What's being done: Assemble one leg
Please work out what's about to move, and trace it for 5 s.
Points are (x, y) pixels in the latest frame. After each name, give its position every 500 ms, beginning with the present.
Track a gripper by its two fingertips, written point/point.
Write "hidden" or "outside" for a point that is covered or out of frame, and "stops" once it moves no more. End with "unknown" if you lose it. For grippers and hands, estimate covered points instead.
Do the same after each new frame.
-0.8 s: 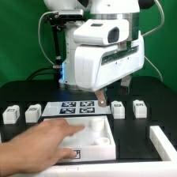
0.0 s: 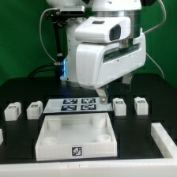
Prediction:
white square tabletop: (77, 135) (77, 135) (77, 135) (77, 135) (77, 135) (78, 135) (95, 140) (115, 145) (121, 146) stops
robot gripper: (104, 103)/(125, 91) (103, 103)/(123, 91) (84, 112)/(89, 98) (77, 123)/(76, 108) (77, 124)/(77, 116) (77, 121)/(77, 119) (93, 125)/(93, 122) (111, 130)/(111, 127) (116, 134)/(113, 124) (116, 132)/(112, 117) (116, 124)/(113, 109)

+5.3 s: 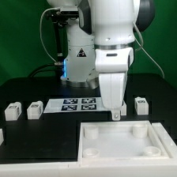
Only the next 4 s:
robot gripper: (116, 120)/(113, 105) (119, 110)/(136, 99) (121, 105)/(151, 96) (124, 105)/(156, 99) (124, 104)/(156, 100) (125, 105)/(156, 102) (126, 107)/(156, 105) (130, 107)/(153, 105) (134, 106)/(147, 105)

